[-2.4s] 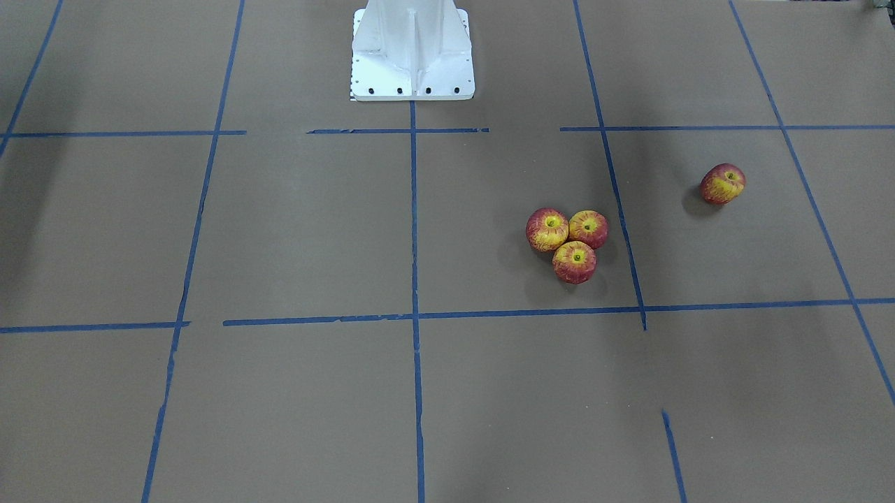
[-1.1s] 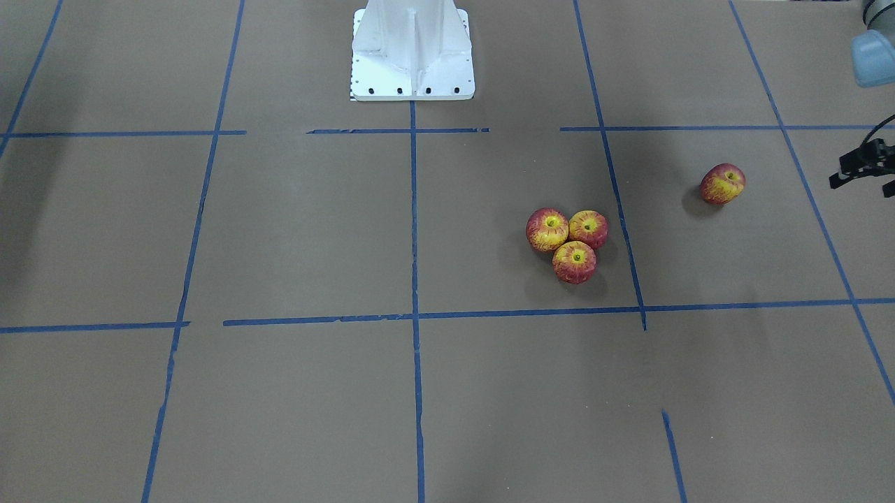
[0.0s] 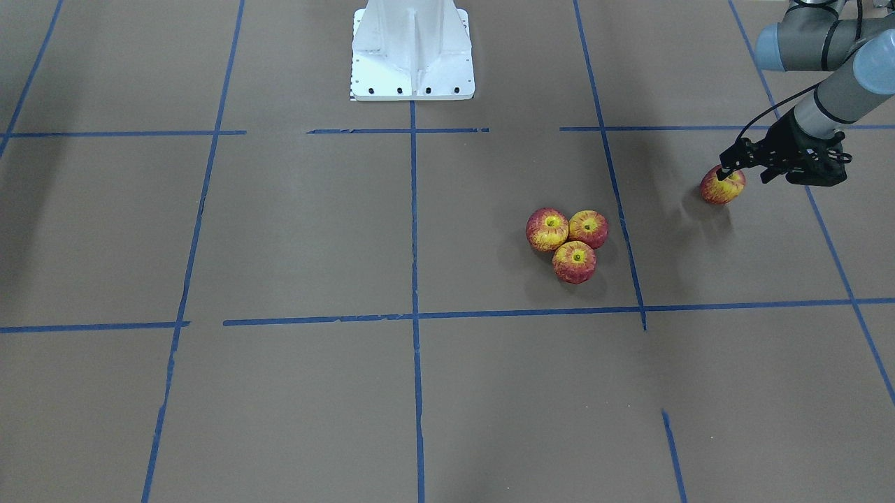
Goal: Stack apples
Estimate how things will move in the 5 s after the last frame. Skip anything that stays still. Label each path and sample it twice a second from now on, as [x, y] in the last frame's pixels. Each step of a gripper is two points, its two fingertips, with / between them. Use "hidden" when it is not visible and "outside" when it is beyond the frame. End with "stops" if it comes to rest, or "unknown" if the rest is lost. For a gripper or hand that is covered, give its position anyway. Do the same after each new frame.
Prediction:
red-yellow apple: [723, 183] [723, 183] [723, 183] [698, 189] [645, 202] [603, 211] [587, 215] [583, 217] stops
robot's left gripper: [759, 182]/[719, 179] [747, 183]/[707, 180] [737, 191]/[697, 187] [721, 188]/[690, 184] [663, 205]/[629, 203] [604, 220]/[568, 222] [593, 225]/[556, 226] [591, 227]/[555, 228] [591, 227]/[553, 229] [599, 223]/[551, 225] [631, 208]/[579, 210]

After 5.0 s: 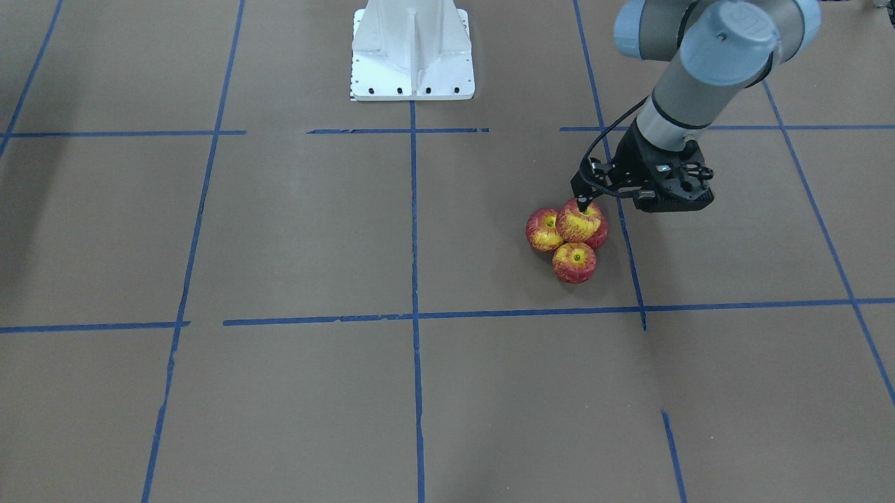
robot's left gripper: [634, 207]/[582, 209] [737, 191]/[681, 190] [894, 178]/[832, 171] outside outside outside outside outside stops

